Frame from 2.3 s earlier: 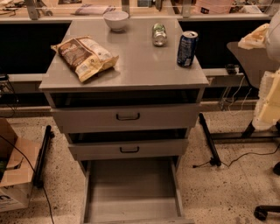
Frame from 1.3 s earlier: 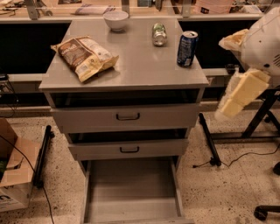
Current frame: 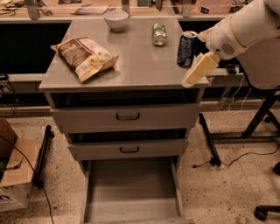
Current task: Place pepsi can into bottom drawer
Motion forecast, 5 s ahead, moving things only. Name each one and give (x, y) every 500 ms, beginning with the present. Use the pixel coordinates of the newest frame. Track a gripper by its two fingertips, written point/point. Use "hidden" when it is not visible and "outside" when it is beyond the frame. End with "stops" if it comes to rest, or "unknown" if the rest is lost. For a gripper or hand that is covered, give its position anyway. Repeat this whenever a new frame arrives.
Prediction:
blue pepsi can: (187, 49) (187, 49) (187, 49) (187, 49) (186, 47) (185, 46) (180, 45) (167, 48) (158, 47) (150, 66) (152, 93)
robot gripper: (185, 84)/(198, 36) (181, 81)/(196, 39) (176, 78)/(194, 41) (173, 74)/(192, 42) (172, 71)/(189, 42) (171, 68)/(187, 42) (166, 62)/(180, 42) (158, 56)/(165, 43) (151, 57)/(156, 42) (146, 79)/(148, 58) (148, 109)/(147, 83)

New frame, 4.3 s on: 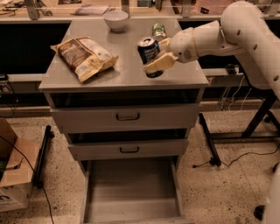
blue pepsi can: (150, 57) (151, 84) (160, 112) (168, 132) (161, 144) (154, 162) (150, 174) (150, 181) (148, 184) (143, 185) (138, 188)
robot gripper: (145, 69)/(149, 50) (148, 99)/(147, 75) (156, 128)/(154, 103) (163, 147)/(161, 122) (157, 157)/(156, 136) (149, 173)/(149, 155) (146, 184)/(146, 168) (145, 190)/(145, 175) (143, 192)/(144, 179) (138, 193)/(139, 180) (133, 194)/(134, 183)

